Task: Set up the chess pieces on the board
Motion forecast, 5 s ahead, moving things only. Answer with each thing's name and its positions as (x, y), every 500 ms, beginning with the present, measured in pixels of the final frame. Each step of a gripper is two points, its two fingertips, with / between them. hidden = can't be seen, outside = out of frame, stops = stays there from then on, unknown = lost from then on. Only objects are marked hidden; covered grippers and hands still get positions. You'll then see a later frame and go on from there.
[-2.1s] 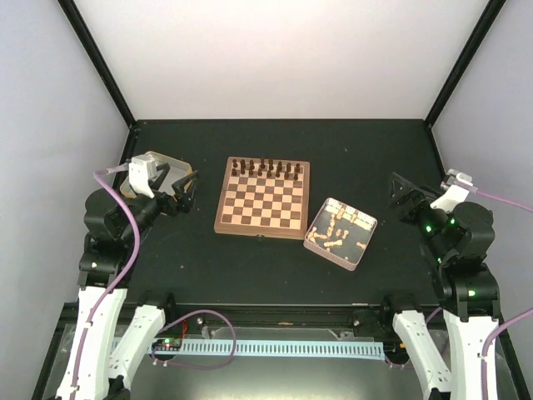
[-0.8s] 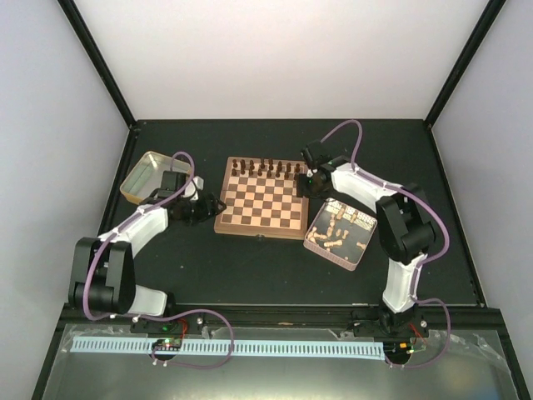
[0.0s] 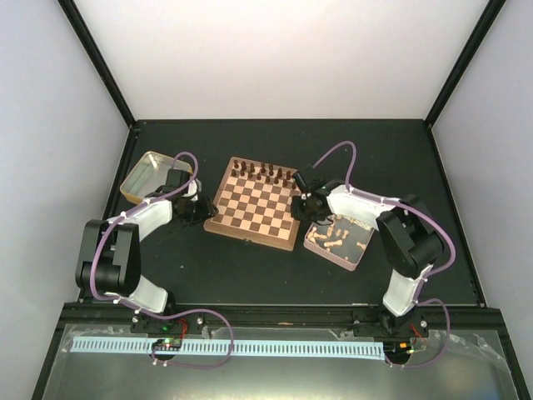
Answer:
left gripper: (217, 208)/(216, 214) (216, 210)/(215, 216) (215, 213)/(213, 218) (213, 211)/(212, 217) (204, 203)/(203, 210) (187, 207)/(188, 218) (184, 209)/(187, 224) stops
right gripper: (293, 208)/(293, 217) (317, 211)/(318, 219) (324, 233)/(331, 234) (316, 230)/(322, 231) (290, 214)/(295, 216) (236, 219)/(241, 220) (225, 221)/(231, 223) (223, 222)/(229, 223) (223, 221)/(230, 223) (222, 221)/(231, 223) (247, 220)/(255, 223)

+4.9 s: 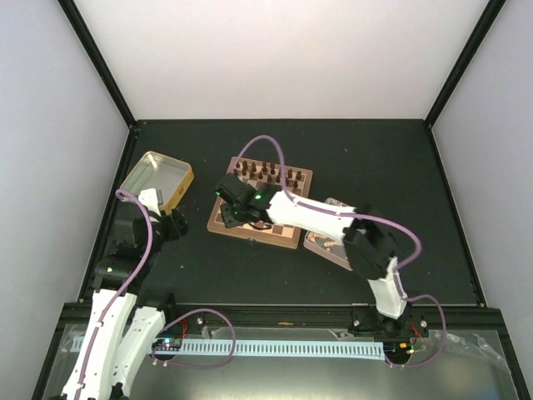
left gripper: (186, 208)/(188, 226) (191, 204)/(191, 222) (195, 198)/(194, 214) (196, 198)/(195, 213) (196, 197)/(195, 212) (195, 198)/(195, 213) (196, 201)/(195, 217) (199, 202)/(198, 217) (204, 206)/(204, 219) (243, 216)/(242, 224) (248, 218)/(246, 228)
right gripper: (225, 221)/(233, 223) (312, 219)/(318, 223) (331, 230)/(339, 232) (332, 230)/(337, 232) (320, 223)/(325, 225) (284, 217)/(289, 220) (250, 224)/(255, 226) (241, 227)/(246, 229) (249, 226)/(254, 228) (283, 226)/(287, 230) (294, 227)/(297, 232)

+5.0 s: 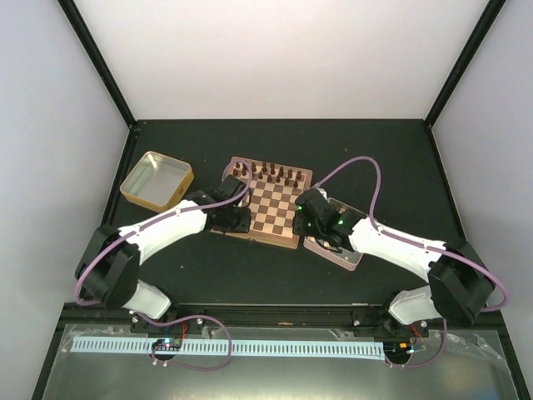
left gripper: (248, 218)/(247, 228) (250, 216)/(248, 226) (250, 215)/(248, 223) (239, 212)/(237, 219) (228, 209)/(226, 215) (223, 201)/(222, 208) (222, 188)/(222, 200) (228, 187)/(227, 198) (237, 190)/(235, 198) (252, 195)/(250, 200) (274, 202)/(273, 206)
right gripper: (295, 227)/(298, 232) (298, 227)/(301, 231) (301, 227)/(304, 231) (301, 227)/(305, 231) (302, 227)/(305, 232) (311, 227)/(315, 231) (327, 226)/(333, 230) (330, 226)/(336, 230) (328, 227)/(333, 229) (316, 225)/(320, 228) (296, 222)/(296, 226)

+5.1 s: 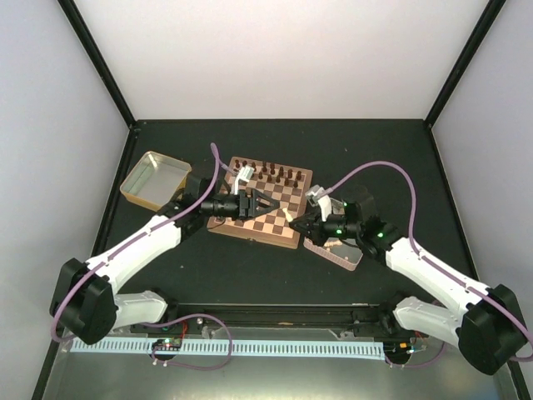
light wooden chess piece: (287, 215) (279, 221) (266, 214) (246, 202) hidden hidden hidden hidden hidden hidden hidden
left gripper: (280, 203)/(279, 208) (281, 208)/(280, 213) (271, 208)/(269, 213) (242, 206)/(240, 212) (223, 215)/(220, 222) (223, 215)/(220, 222) (223, 214)/(221, 223) (226, 213)/(225, 223) (248, 214)/(247, 220) (260, 214)/(259, 218) (259, 211)/(258, 215)
right gripper: (290, 221)/(290, 225) (282, 225)/(281, 229) (286, 223)/(285, 227) (295, 218)/(294, 222) (299, 217)/(298, 222) (300, 218)/(299, 222) (299, 218)/(298, 222) (294, 218)/(294, 223) (270, 219)/(269, 224) (255, 219)/(254, 224) (256, 215)/(255, 220)

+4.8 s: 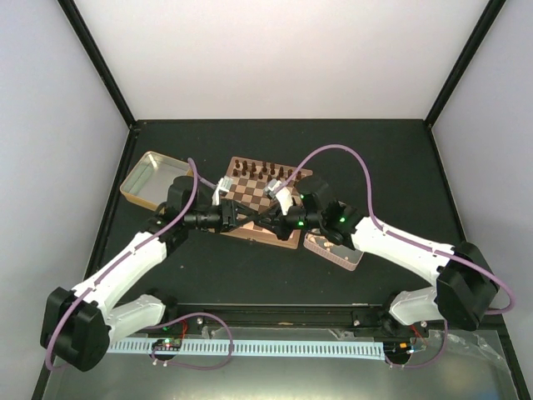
left gripper: (258, 213)/(257, 217) (260, 206)/(259, 210) (262, 198)/(260, 203) (259, 193)/(258, 199) (257, 188)/(255, 195) (246, 195)/(245, 203) (233, 206)/(231, 214) (225, 212)/(222, 221) (224, 212)/(221, 221) (221, 211)/(219, 220) (217, 209)/(216, 219)
right gripper: (255, 218)/(254, 223) (258, 209)/(256, 215) (261, 200)/(257, 208) (260, 195)/(258, 202) (258, 190)/(258, 196) (264, 202)/(266, 207) (272, 220)/(276, 223) (277, 230)/(282, 233) (275, 229)/(280, 232) (269, 224)/(274, 227) (257, 215)/(262, 218)

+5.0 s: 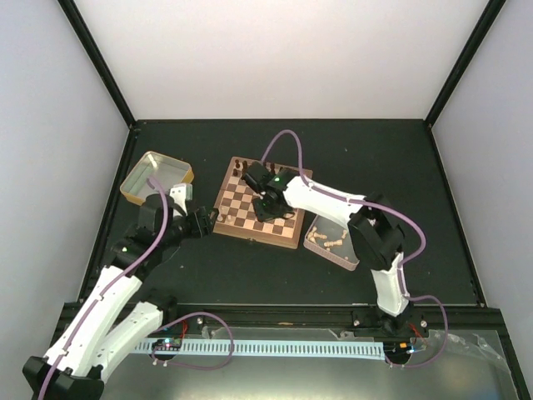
left gripper: (218, 209)/(217, 219) (206, 207)/(204, 220) (206, 206)/(204, 219) (205, 206)/(203, 219) (214, 204)/(213, 215) (231, 202)/(229, 208) (238, 202)/(237, 208) (241, 202)/(240, 208) (253, 206)/(252, 211) (263, 209)/(262, 214) (262, 203)/(259, 208)
right gripper: (258, 216)/(263, 218) (231, 208)/(236, 209) (229, 209)/(235, 211) (227, 209)/(235, 211) (267, 212)/(274, 215) (319, 219)/(326, 223) (330, 220)/(337, 223) (330, 218)/(334, 221) (300, 216)/(300, 220) (265, 215)/(263, 220) (265, 211)/(261, 219)

